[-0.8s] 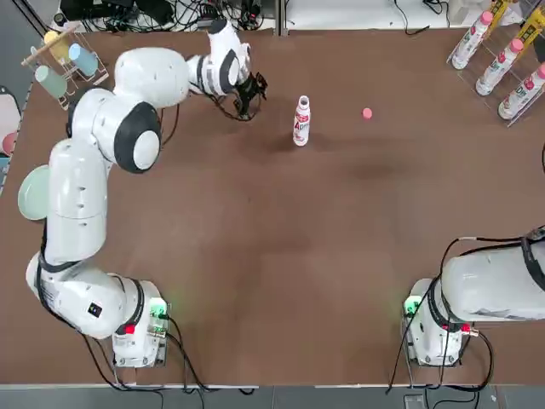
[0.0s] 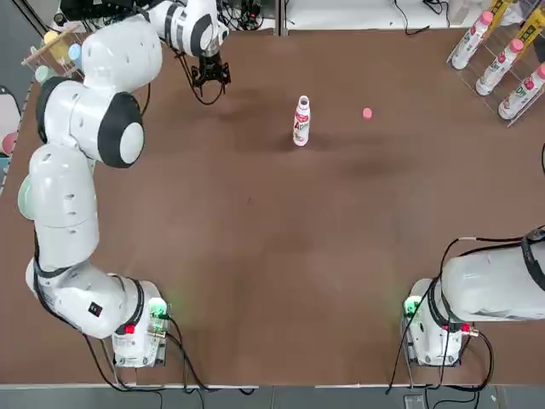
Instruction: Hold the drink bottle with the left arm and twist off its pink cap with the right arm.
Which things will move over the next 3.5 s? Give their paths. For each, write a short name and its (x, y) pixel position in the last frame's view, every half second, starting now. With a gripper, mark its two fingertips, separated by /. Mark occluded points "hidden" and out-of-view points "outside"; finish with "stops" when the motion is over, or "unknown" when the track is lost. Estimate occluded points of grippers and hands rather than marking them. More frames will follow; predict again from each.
left gripper: (225, 93)/(202, 95) (210, 83)/(185, 83) (190, 69)/(164, 68) (165, 50)/(137, 50) (141, 29)/(112, 30) outside outside outside

